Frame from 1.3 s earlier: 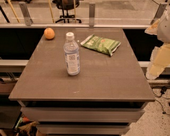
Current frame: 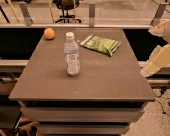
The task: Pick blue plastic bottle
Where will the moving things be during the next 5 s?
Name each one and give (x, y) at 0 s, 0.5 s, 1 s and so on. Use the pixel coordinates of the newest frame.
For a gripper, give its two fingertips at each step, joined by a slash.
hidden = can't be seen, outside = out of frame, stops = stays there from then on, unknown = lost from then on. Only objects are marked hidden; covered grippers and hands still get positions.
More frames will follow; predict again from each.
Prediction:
robot gripper: (142, 74)/(149, 31) (133, 72)/(143, 31) (122, 70)/(135, 33) (112, 70)/(124, 35) (104, 70)/(116, 38) (98, 70)/(110, 39) (91, 67)/(104, 39) (85, 65)/(99, 39) (82, 65)/(95, 41) (78, 65)/(91, 41) (74, 67)/(88, 40)

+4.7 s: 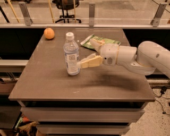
clear plastic water bottle with blue label: (72, 54) (72, 54) (72, 54) (71, 55) (69, 56) (69, 56) (67, 57) (71, 51) (76, 42) (81, 32) (81, 25)
robot gripper: (77, 65)/(90, 40) (71, 68)/(86, 40) (66, 70)/(81, 41) (62, 68)/(76, 43) (62, 61)/(69, 47) (61, 60)/(68, 47) (60, 61)/(67, 48) (64, 56)/(71, 42) (69, 48)/(76, 33) (74, 39)/(80, 23) (74, 32)/(81, 14)

